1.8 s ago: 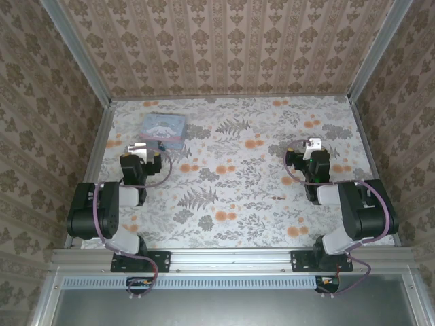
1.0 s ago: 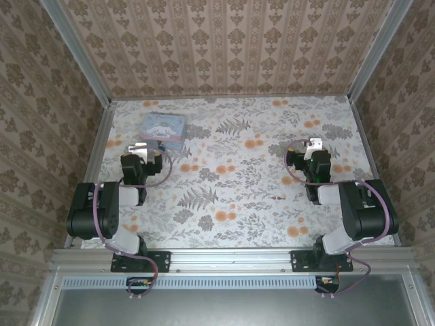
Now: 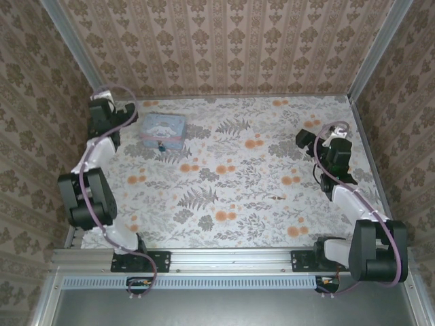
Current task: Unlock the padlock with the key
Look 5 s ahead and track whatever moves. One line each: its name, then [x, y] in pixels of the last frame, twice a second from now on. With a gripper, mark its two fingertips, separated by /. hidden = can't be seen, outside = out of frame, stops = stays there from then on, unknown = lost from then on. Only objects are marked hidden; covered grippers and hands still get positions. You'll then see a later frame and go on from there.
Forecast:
light blue tin box: [163, 131] [163, 131] [197, 144] [219, 153] [232, 158] [240, 162] [238, 162] [235, 161] stops
small blue padlock: [161, 147] [161, 147] [194, 161] [218, 171] [230, 176] [238, 180] [236, 180] stops
robot's left gripper: [107, 116]/[130, 109] [131, 121]/[149, 114] [170, 138]/[188, 134] [191, 153]/[210, 150] [201, 146]/[220, 142] [218, 154]/[237, 150] [213, 162]/[231, 157] [209, 164]/[227, 157] [192, 157]/[211, 150] [197, 157]/[216, 151] [198, 157]/[217, 152]
robot's right gripper: [302, 131]/[321, 140] [287, 142]/[301, 152] [271, 151]/[285, 161] [263, 156]/[277, 165] [256, 152]/[269, 160] [254, 154]/[267, 162] [244, 153]/[257, 162] [246, 151]/[259, 160] [261, 179]/[276, 185] [262, 193]/[277, 198] [261, 200]/[276, 202]

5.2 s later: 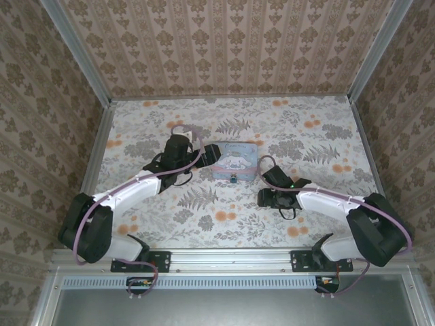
small metal key: hidden hidden hidden hidden [251, 173] [243, 157] [239, 153] stops
robot's left gripper: [198, 156]/[217, 151] [199, 156]/[217, 151] [198, 159]/[217, 153] [198, 159]/[216, 154] [210, 155]/[225, 148] [231, 157]/[237, 143] [241, 154]/[242, 142] [238, 154]/[239, 144] [238, 154]/[239, 144] [238, 152]/[239, 145] [238, 150]/[238, 146]
robot's right gripper: [262, 201]/[276, 202] [268, 202]/[276, 202] [269, 199]/[269, 199] [257, 195]/[258, 195] [253, 173]/[254, 174] [247, 159]/[247, 159] [240, 155]/[241, 155] [242, 154]/[242, 154] stops

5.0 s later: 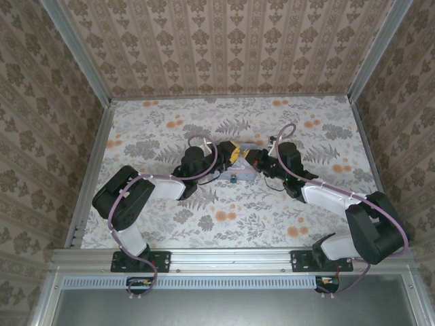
small metal key: [240, 151] [240, 150] [228, 135] [231, 138] [235, 138] [235, 137] [235, 138] [235, 139] [233, 140] [234, 143] [239, 148]
robot's left gripper: [238, 150]/[238, 146] [238, 150]/[238, 150] [227, 137]/[227, 137] [228, 138]/[228, 138] [233, 136]/[233, 136] [233, 134]/[233, 134] [234, 135]/[234, 135] [234, 136]/[234, 136] [234, 136]/[234, 136] [230, 136]/[235, 135] [212, 148]/[225, 150]
robot's right gripper: [244, 155]/[244, 155] [245, 153]/[247, 156] [254, 151]/[260, 156] [245, 139]/[248, 140] [237, 140]/[238, 141] [236, 141]/[237, 141] [235, 140]/[236, 141] [234, 141]/[235, 141] [235, 141]/[235, 141] [235, 141]/[235, 141] [252, 152]/[252, 152]

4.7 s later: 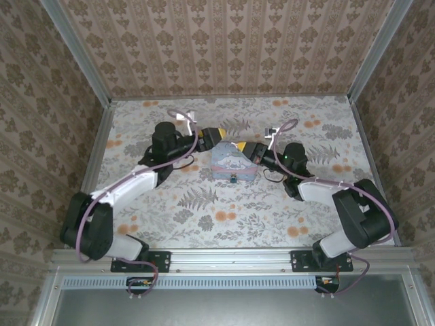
light blue tin box: [235, 161] [235, 161] [235, 161] [235, 158] [235, 155] [236, 152] stops
small metal key: [235, 144] [243, 151] [251, 159] [251, 155] [250, 151] [250, 149] stops
robot's left gripper: [215, 134]/[224, 132] [215, 169]/[230, 172] [221, 185]/[237, 190] [225, 177]/[240, 182] [231, 172]/[245, 176] [233, 170]/[244, 171] [233, 168]/[241, 167] [235, 171]/[242, 170] [235, 169]/[242, 168] [235, 169]/[239, 169] [236, 169]/[237, 169]
robot's right gripper: [239, 145]/[239, 145] [255, 154]/[255, 154] [253, 158]/[253, 159] [252, 151]/[252, 151] stops

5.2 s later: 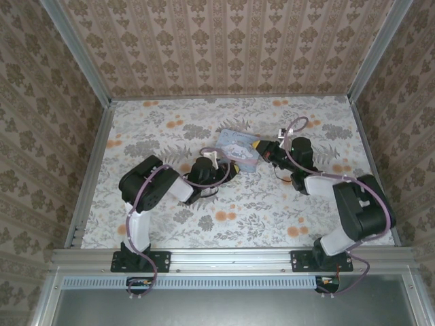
small metal key: [250, 145] [250, 157] [250, 169] [249, 176] [246, 173] stops
robot's right gripper: [253, 145]/[253, 145] [251, 178]/[251, 178] [253, 179]/[254, 180] [251, 177]/[251, 178] [249, 173]/[249, 174] stops

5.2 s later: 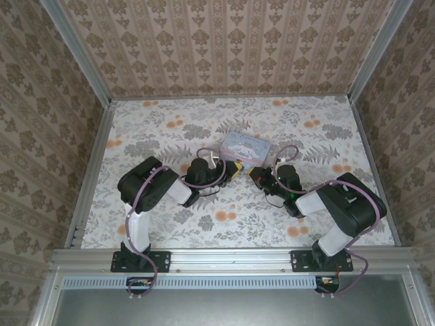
light blue tin box: [245, 151] [244, 149] [244, 149] [243, 148] [239, 147] [236, 148] [238, 150] stops
small metal key: [245, 170] [247, 166] [249, 164] [247, 162] [243, 161] [241, 164] [241, 168] [240, 169] hidden hidden hidden
robot's right gripper: [248, 172]/[248, 172] [249, 168]/[249, 168] [252, 165]/[252, 165] [249, 163]/[249, 164] [245, 159]/[245, 160] [242, 164]/[243, 167] [243, 165]/[249, 174] [247, 175]/[257, 175] [238, 181]/[247, 176] [239, 179]/[246, 174] [239, 175]/[242, 173]

